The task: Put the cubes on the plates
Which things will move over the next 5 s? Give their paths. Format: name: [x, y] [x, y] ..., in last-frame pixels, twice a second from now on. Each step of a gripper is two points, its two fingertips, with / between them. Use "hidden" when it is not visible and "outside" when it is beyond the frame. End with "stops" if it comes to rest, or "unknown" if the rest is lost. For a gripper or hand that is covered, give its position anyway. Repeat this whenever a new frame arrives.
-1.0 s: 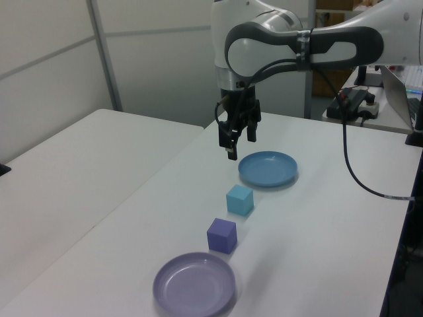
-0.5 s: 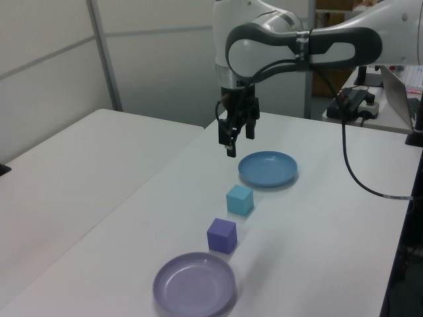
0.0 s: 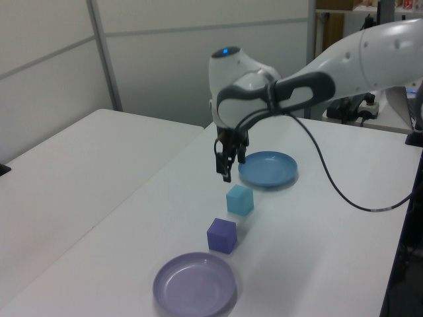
light blue cube: [240, 200] [240, 201] [248, 189] [267, 164] [274, 156] [273, 159] stops
gripper: [242, 163]/[228, 180] [248, 187]/[236, 205] [248, 193]/[239, 206] [265, 155]/[256, 165] [283, 153]/[274, 162] [278, 148]/[264, 161] [259, 151]/[244, 162] [238, 200]/[224, 218] [232, 217]/[218, 237] [233, 205]/[219, 225] [233, 217]/[219, 237]

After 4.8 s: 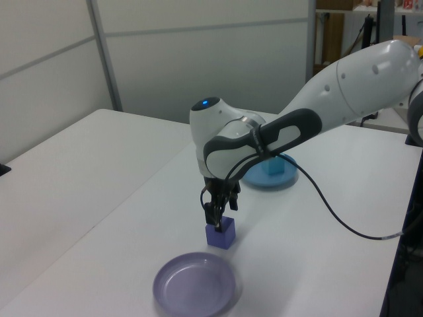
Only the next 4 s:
purple cube: [221, 232] [217, 231] [210, 233] [201, 253] [199, 270] [202, 276] stops
gripper: [234, 210]/[220, 230] [230, 222]/[221, 236] [219, 224]/[211, 238] [208, 248]/[200, 264] [206, 248]/[195, 271] [218, 189]/[201, 213] [257, 126]/[237, 143] [256, 138]/[236, 152] [255, 139]/[236, 154]

